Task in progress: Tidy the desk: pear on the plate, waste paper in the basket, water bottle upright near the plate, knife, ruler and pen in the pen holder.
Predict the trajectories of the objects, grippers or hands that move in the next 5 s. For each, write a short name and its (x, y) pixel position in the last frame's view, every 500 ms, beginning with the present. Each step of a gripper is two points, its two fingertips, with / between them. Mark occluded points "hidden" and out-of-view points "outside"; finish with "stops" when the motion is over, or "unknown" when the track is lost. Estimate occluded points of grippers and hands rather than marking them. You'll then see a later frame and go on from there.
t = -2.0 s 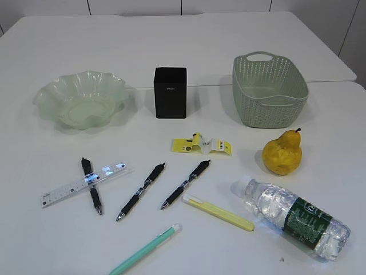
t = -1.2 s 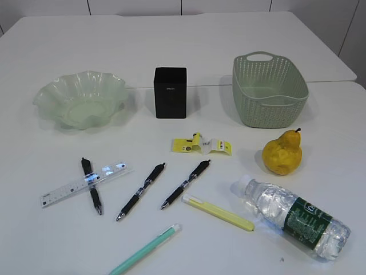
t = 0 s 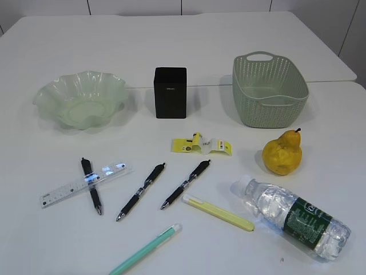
robot's right gripper: outside outside outside outside outside outside outside (345, 123)/outside (322, 111)/(342, 105) (298, 112)/(315, 105) (294, 120)/(310, 112)

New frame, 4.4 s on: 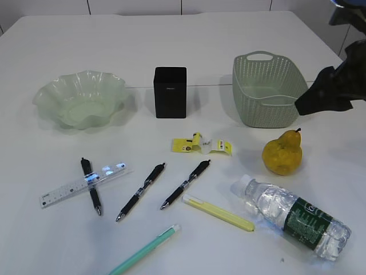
yellow pear: (283, 153) (283, 153) (283, 153) (283, 153) (283, 153) (283, 153) (282, 153) (282, 152) (282, 152) (279, 154) (276, 125)
robot's right gripper: (301, 110)/(318, 103) (294, 117)/(311, 110) (296, 124)/(312, 116) (294, 131)/(310, 126) (286, 130)/(301, 128) (286, 134)/(300, 131) (283, 138)/(297, 135) (283, 139)/(292, 137) (283, 138)/(291, 136) (280, 140)/(288, 139) (280, 113)/(286, 111)

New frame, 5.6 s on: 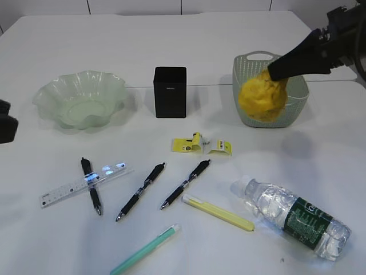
yellow pear: (264, 95) (249, 85) (232, 80) (209, 85) (197, 86) (188, 86) (178, 85) (178, 80) (182, 78) (188, 80) (189, 87)
robot's left gripper: (4, 118)/(10, 131) (44, 89)/(43, 101) (52, 68)/(49, 86) (82, 71)/(76, 92) (111, 69)/(112, 91) (122, 72)/(125, 92) (143, 71)/(149, 90) (154, 78)/(166, 97) (164, 68)/(178, 88) (176, 74)/(193, 95) (177, 75)/(193, 94)
robot's right gripper: (272, 76)/(276, 73) (265, 60)/(268, 57) (240, 61)/(242, 58) (215, 66)/(217, 61) (203, 55)/(205, 49) (190, 58)/(192, 53) (190, 56)/(192, 51) (189, 51)/(192, 46) (189, 46)/(192, 40) (195, 54)/(198, 48) (196, 53)/(198, 47)

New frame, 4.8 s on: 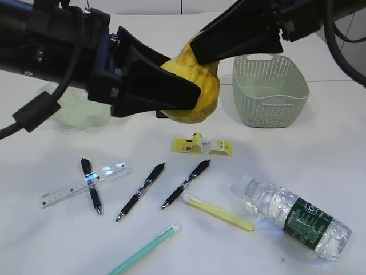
yellow pear: (190, 81) (188, 92) (186, 101) (186, 107) (189, 115) (187, 119) (186, 119) (191, 118) (197, 116) (197, 113) (195, 109)
robot's left gripper: (177, 75)/(193, 94) (177, 76)/(193, 96) (174, 92)/(188, 114) (175, 101)/(188, 122) (179, 109)/(191, 128) (177, 116)/(188, 133) (178, 116)/(188, 131) (178, 115)/(188, 131) (186, 114)/(196, 128) (185, 116)/(196, 131) (185, 116)/(196, 131)
robot's right gripper: (196, 53)/(198, 47) (193, 56)/(196, 50) (185, 76)/(187, 68) (184, 80)/(187, 71) (187, 86)/(189, 78) (182, 96)/(184, 86) (181, 95)/(183, 86) (181, 96)/(183, 86) (151, 79)/(158, 65) (167, 74)/(172, 57) (224, 47)/(229, 26)

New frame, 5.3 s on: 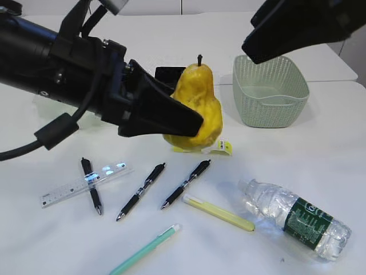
yellow pear: (194, 107) (153, 73) (106, 48) (77, 49) (70, 57) (78, 58) (78, 69) (77, 81) (81, 90) (83, 95) (85, 96)
robot's left gripper: (182, 107)/(195, 121) (144, 72)/(162, 79) (84, 46)/(106, 48) (68, 54)/(92, 55) (49, 62)/(74, 61) (63, 59)/(87, 59) (65, 68)/(88, 67) (62, 82)/(84, 79) (69, 88)/(90, 86) (73, 96)/(94, 95) (73, 96)/(94, 96)
robot's right gripper: (250, 55)/(256, 33) (282, 56)/(296, 38) (294, 70)/(315, 55) (303, 88)/(328, 76) (279, 103)/(302, 92) (302, 102)/(326, 96) (300, 107)/(324, 101) (298, 104)/(321, 98) (297, 102)/(320, 96) stops

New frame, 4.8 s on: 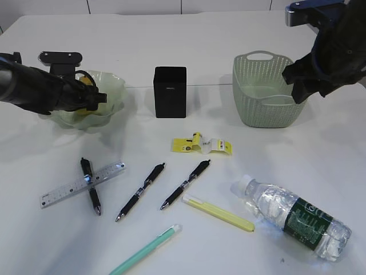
robot's left gripper: (73, 96)/(94, 96) (73, 96)/(95, 96) (74, 97)/(98, 97) (73, 96)/(98, 97) (70, 93)/(96, 93) (57, 61)/(85, 62) (42, 18)/(73, 18) (50, 30)/(81, 31) (49, 51)/(79, 52) (47, 50)/(76, 46) (47, 57)/(77, 56)
robot's right gripper: (296, 100)/(319, 94) (296, 100)/(319, 94) (296, 100)/(319, 94) (296, 100)/(318, 94) (296, 100)/(318, 93) (296, 100)/(318, 93) (298, 105)/(320, 98) (294, 108)/(314, 100) (277, 114)/(295, 105) (273, 118)/(291, 109) (272, 118)/(290, 109)

